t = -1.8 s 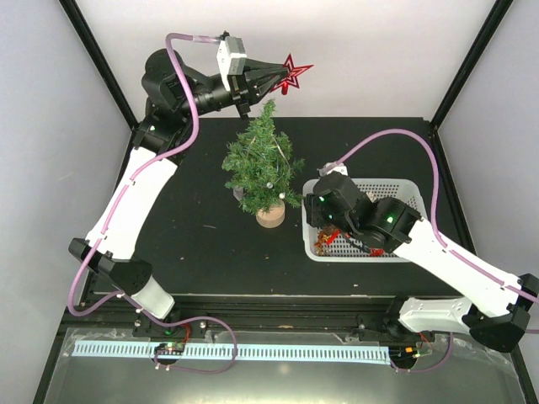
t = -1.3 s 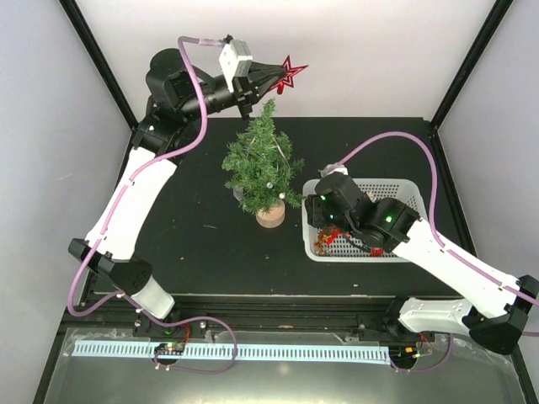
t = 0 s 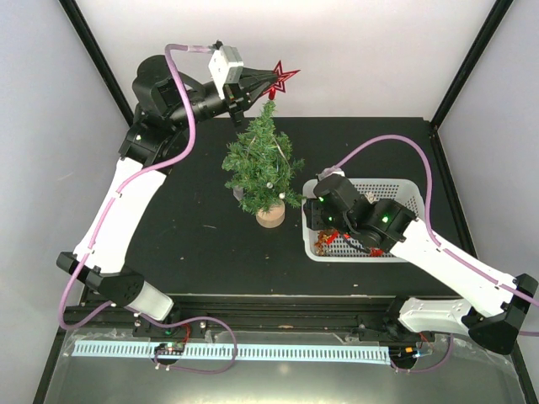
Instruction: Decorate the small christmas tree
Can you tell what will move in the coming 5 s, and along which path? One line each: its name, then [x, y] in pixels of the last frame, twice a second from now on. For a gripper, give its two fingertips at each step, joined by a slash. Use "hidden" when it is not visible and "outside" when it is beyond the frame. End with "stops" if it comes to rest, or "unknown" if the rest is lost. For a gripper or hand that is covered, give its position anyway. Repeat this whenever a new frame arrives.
red star tree topper: [279, 80] [279, 82] [279, 85] [279, 87] [271, 88] [264, 88] [253, 85] [263, 85] stops
left gripper: [278, 74]/[278, 78] [278, 77]/[278, 81] [278, 80]/[278, 84] [278, 82]/[278, 87] [270, 83]/[270, 88] [263, 83]/[263, 88] [249, 80]/[249, 84] [247, 80]/[249, 86] [238, 80]/[243, 89] [211, 111]/[224, 124] [182, 155]/[204, 171]
right gripper: [316, 215]/[318, 223] [316, 215]/[318, 223] [316, 215]/[318, 223] [316, 215]/[318, 223] [316, 215]/[318, 223] [316, 215]/[318, 223] [316, 215]/[318, 223] [316, 215]/[318, 223] [316, 215]/[318, 223] [329, 210]/[331, 218] [349, 204]/[351, 214]

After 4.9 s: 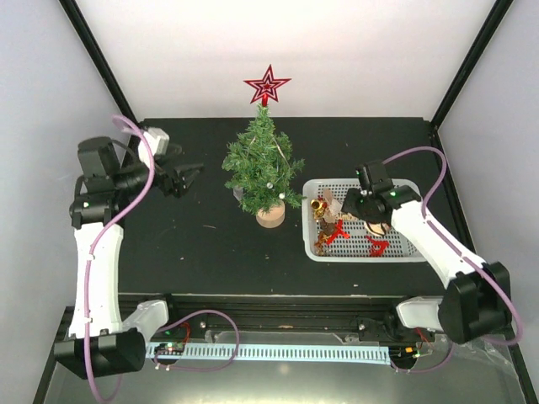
left gripper: [182, 149]/[204, 166] [186, 193]/[207, 209] [189, 198]/[209, 214] stops
right gripper: [345, 204]/[347, 213] [374, 208]/[380, 218] [367, 201]/[374, 211] [357, 199]/[367, 209] [356, 203]/[366, 211] [362, 206]/[367, 210] [364, 208]/[368, 211] [366, 209]/[369, 212] [367, 209]/[371, 211] [369, 208]/[372, 210] [348, 178]/[351, 181]

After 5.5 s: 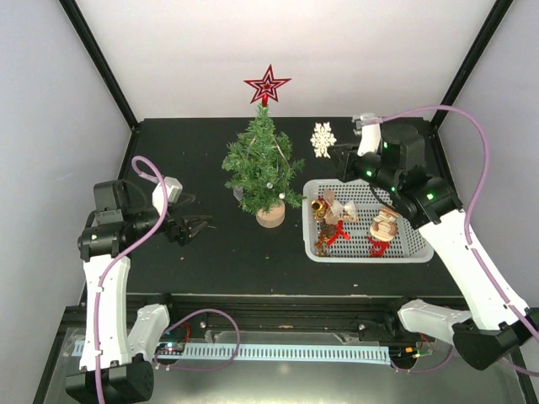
white snowflake ornament: [323, 140] [305, 133] [293, 134] [288, 133] [290, 132] [291, 130] [293, 127] [289, 130] [284, 138] [281, 151] [282, 151]
right gripper: [328, 148]/[328, 151] [311, 141]/[312, 144] [298, 140]/[299, 143] [293, 139]/[294, 142] [295, 138]/[296, 141] [296, 137]/[297, 140] [298, 134]/[299, 137] [294, 136]/[295, 140] [290, 145]/[290, 148] [286, 157]/[286, 160] [288, 154]/[287, 163]

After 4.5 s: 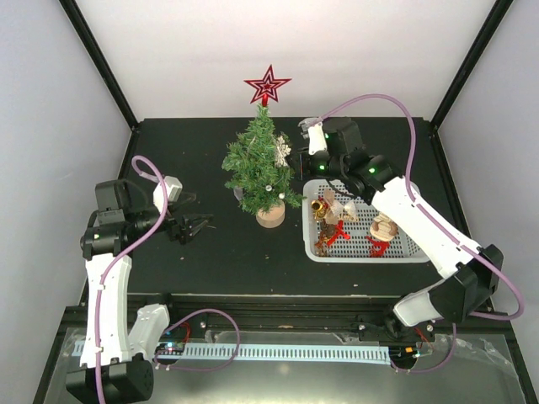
tan burlap bow: [332, 206] [332, 206] [332, 206] [332, 206] hidden hidden [332, 206] [332, 206] [332, 206] [332, 206] [344, 204]
left gripper: [196, 195]/[213, 215] [195, 196]/[213, 217] [195, 202]/[210, 218] [197, 214]/[204, 219] [202, 228]/[201, 234] [194, 218]/[204, 233] [186, 210]/[208, 231] [187, 210]/[208, 231] [183, 206]/[204, 224] [182, 203]/[203, 219] [182, 203]/[202, 219]
right gripper: [286, 157]/[286, 160] [288, 154]/[287, 163] [299, 162]/[299, 174] [324, 186]/[326, 201] [309, 211]/[315, 228] [307, 200]/[311, 217] [307, 191]/[309, 208] [311, 193]/[312, 209] [332, 200]/[335, 214] [330, 203]/[333, 211] [340, 203]/[342, 207]

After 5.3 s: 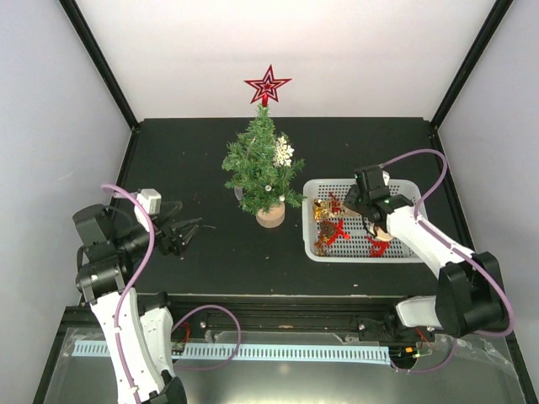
tan burlap bow: [352, 203] [353, 208] [354, 208] [356, 204] [355, 200] [312, 202] [287, 204] hidden hidden hidden hidden
right gripper: [347, 201]/[349, 205] [349, 206]/[350, 210] [351, 208]/[353, 212] [355, 207]/[356, 211] [356, 205]/[357, 209] [317, 200]/[318, 205] [280, 201]/[282, 205] [257, 207]/[259, 210] [248, 206]/[251, 209] [247, 200]/[249, 202] [248, 193]/[251, 195]

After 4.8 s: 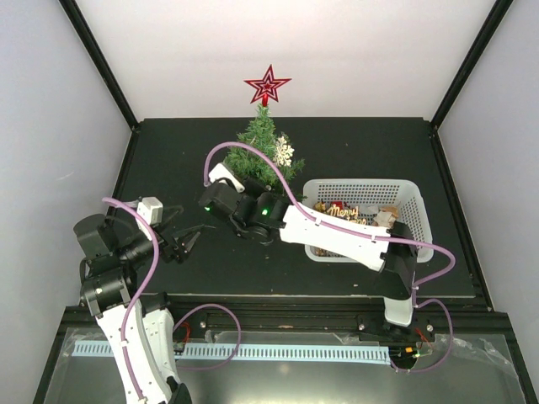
tan burlap bow: hidden hidden hidden hidden hidden hidden [254, 199] [254, 199] [255, 199] [262, 196] [268, 194]
left gripper: [182, 208]/[204, 226] [182, 208]/[204, 226] [182, 208]/[204, 226] [182, 208]/[204, 226] [182, 208]/[204, 226] [182, 209]/[204, 226] [182, 208]/[203, 225] [200, 203]/[215, 217] [232, 197]/[237, 206] [252, 192]/[253, 198] [258, 189]/[259, 194]
right gripper: [248, 194]/[250, 196] [249, 192]/[252, 194] [251, 189]/[254, 192] [252, 188]/[255, 191] [255, 189]/[258, 192] [255, 191]/[261, 195] [251, 195]/[263, 194] [268, 193]/[284, 185] [298, 194]/[313, 186] [309, 202]/[324, 194] [306, 205]/[321, 197]

